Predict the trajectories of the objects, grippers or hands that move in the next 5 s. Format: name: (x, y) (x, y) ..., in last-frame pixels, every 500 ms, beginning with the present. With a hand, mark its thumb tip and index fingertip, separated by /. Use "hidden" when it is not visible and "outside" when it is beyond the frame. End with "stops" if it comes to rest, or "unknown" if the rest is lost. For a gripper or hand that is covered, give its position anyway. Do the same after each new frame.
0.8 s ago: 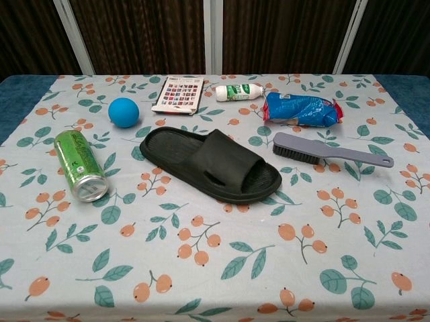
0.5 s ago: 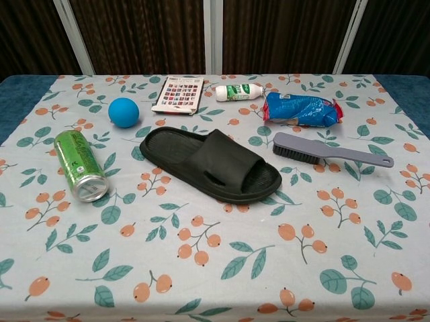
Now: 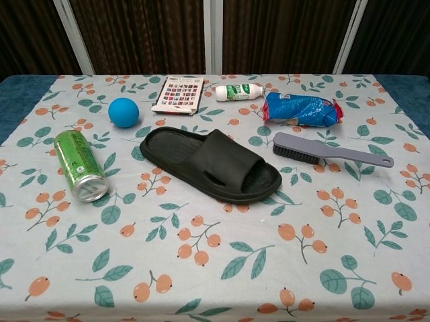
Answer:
gray-purple shoe brush: (321, 150) (321, 150) (321, 146) (321, 148) (321, 150) (321, 148) (317, 136) (317, 98) (312, 72) (305, 74) (294, 90)
left robot hand: outside outside outside outside outside outside outside outside (85, 142)/(140, 80) (117, 158)/(170, 106) (144, 168)/(190, 130)
right robot hand: outside (355, 176)/(332, 116) (347, 156)/(327, 101) (347, 164)/(333, 130) (345, 171)/(336, 152) (339, 175)/(337, 160) (333, 161)/(336, 151) (337, 120)/(339, 111) (337, 90)/(340, 83) (331, 90)/(334, 82) (319, 103)/(323, 95)

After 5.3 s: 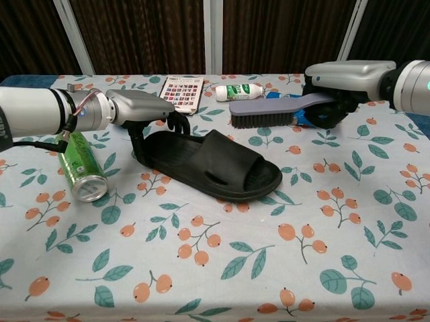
gray-purple shoe brush: (283, 109) (249, 129) (263, 151) (252, 136) (267, 154) (246, 140) (285, 152) (326, 115) (316, 143) (316, 158) (316, 158)
left robot hand: (146, 166)/(187, 136) (149, 168)/(187, 138) (148, 168)/(186, 137) (148, 168)/(187, 137) (146, 167)/(186, 136) (146, 167)/(186, 136) (146, 163)/(188, 130) (137, 135)/(184, 88) (87, 98)/(124, 33) (59, 93)/(95, 24) outside
right robot hand: (308, 119)/(312, 111) (275, 134)/(279, 127) (286, 153)/(291, 146) (277, 139)/(282, 133) (290, 156)/(295, 149) (271, 144)/(275, 138) (308, 158)/(313, 150) (347, 126)/(352, 118) (341, 151)/(326, 123) (347, 162)/(310, 112) outside

